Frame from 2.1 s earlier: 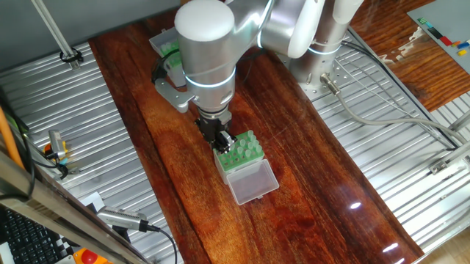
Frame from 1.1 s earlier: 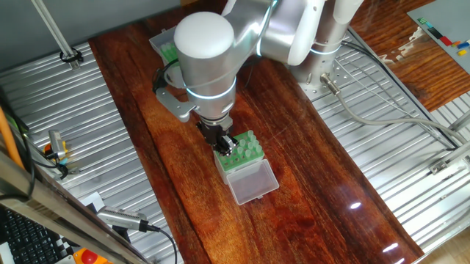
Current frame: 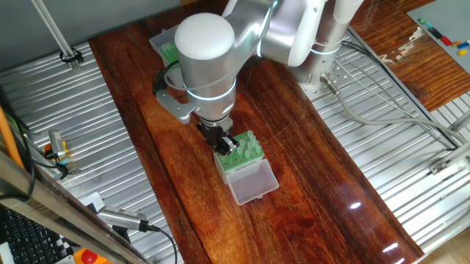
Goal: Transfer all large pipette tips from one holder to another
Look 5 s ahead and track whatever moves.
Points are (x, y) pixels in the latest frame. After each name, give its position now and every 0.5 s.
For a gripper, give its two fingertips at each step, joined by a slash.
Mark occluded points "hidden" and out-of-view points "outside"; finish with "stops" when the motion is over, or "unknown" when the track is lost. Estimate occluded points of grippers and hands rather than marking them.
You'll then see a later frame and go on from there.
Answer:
large clear pipette tip: (223, 161) (223, 157) (222, 152) (222, 151) (222, 151) (222, 152) (223, 150) (224, 143) (228, 133) (229, 130) (229, 129)
green tip holder with clear lid: (244, 166) (244, 168) (245, 171) (245, 170) (245, 170) (245, 170) (245, 170) (246, 171) (246, 176) (246, 184) (246, 186)
gripper: (221, 152)/(218, 150) (222, 141)/(220, 139) (222, 141)/(219, 139) (222, 141)/(219, 139) (222, 140)/(220, 139) (222, 140)/(219, 139) (222, 140)/(219, 139) (226, 129)/(223, 128) (230, 116)/(227, 114) stops

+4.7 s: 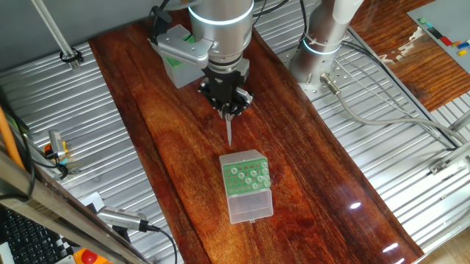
large clear pipette tip: (229, 129) (229, 128) (229, 129) (229, 129) (224, 120) (218, 91) (217, 89) (207, 67) (195, 40) (187, 30) (183, 25)
gripper: (229, 116)/(226, 115) (229, 115)/(226, 114) (229, 116)/(226, 114) (229, 115)/(226, 114) (225, 109)/(222, 107) (217, 76)/(214, 75) (215, 75)/(213, 74) (204, 52)/(201, 51) (194, 27)/(191, 26) (188, 19)/(185, 18) (180, 12)/(178, 11)

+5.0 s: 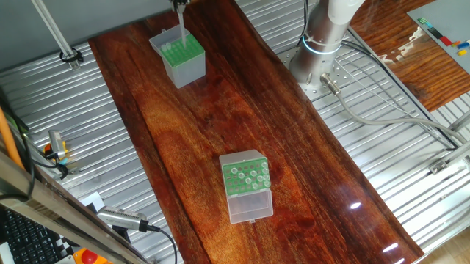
large clear pipette tip: (183, 25) (182, 26) (179, 23) (176, 21) (170, 24) (169, 26) (174, 26) (178, 27) (181, 27) stops
gripper: (180, 12)/(178, 11) (180, 12)/(178, 11) (173, 6)/(170, 5) (173, 5)/(170, 4) (167, 8)/(165, 6) (167, 13)/(165, 12) (173, 13)/(170, 12) (177, 13)/(175, 12) (180, 14)/(178, 13) stops

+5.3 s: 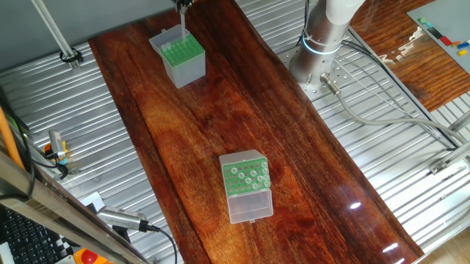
large clear pipette tip: (184, 26) (182, 29) (187, 52) (187, 52) (187, 52) (187, 52) (187, 52) (187, 52) hidden hidden hidden
gripper: (182, 13)/(180, 12) (181, 16)/(179, 15) (180, 18)/(174, 16) (177, 16)/(168, 12) (175, 15)/(170, 13) (175, 15)/(170, 13) (176, 16)/(170, 14) (181, 43)/(175, 40) (189, 63)/(184, 59) (196, 82)/(189, 78) (209, 112)/(197, 106)

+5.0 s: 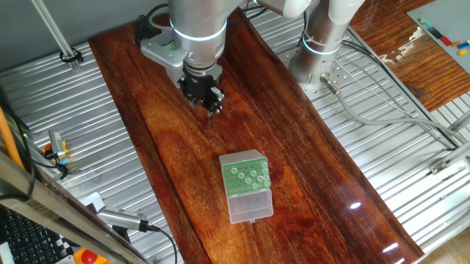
gripper: (209, 112)/(197, 106) (209, 114)/(200, 111) (223, 145)/(211, 138) (226, 154)/(217, 148) (227, 157)/(220, 154) (229, 171)/(223, 167) (228, 171)/(222, 167) (229, 170)/(223, 166) (226, 169)/(220, 165) stops

